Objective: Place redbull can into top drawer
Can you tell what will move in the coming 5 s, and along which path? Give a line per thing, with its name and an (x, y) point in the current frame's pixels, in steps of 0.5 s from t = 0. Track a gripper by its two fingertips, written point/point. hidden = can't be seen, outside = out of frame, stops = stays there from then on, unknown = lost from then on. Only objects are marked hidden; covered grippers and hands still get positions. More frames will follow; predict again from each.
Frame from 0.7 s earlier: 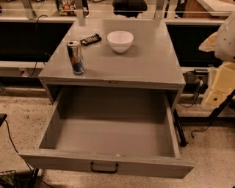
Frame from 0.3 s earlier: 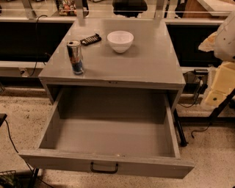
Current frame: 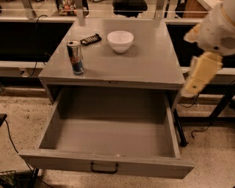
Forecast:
robot gripper: (185, 94)/(185, 38) (142, 66)/(150, 10) (124, 52)/(137, 1) (115, 49)/(130, 2) (98, 51)/(117, 6) (73, 58)/(96, 17) (64, 61)/(87, 23) (62, 62)/(84, 27) (60, 64)/(82, 31) (59, 64)/(79, 35) (59, 57)/(70, 40)

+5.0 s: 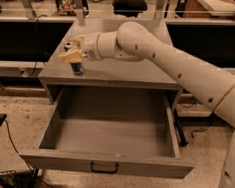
blue and silver Red Bull can: (74, 58) (71, 57) (68, 65) (72, 84) (78, 95) (77, 96) (84, 104) (98, 121) (102, 127) stops
robot gripper: (59, 57)/(70, 40) (59, 53)/(66, 40) (56, 61)/(61, 48) (59, 80)/(63, 66) (64, 91)/(67, 77) (63, 91)/(66, 78) (72, 101)/(76, 88) (88, 119)/(92, 107) (93, 125)/(97, 113) (93, 126)/(97, 114) (93, 127)/(96, 115)

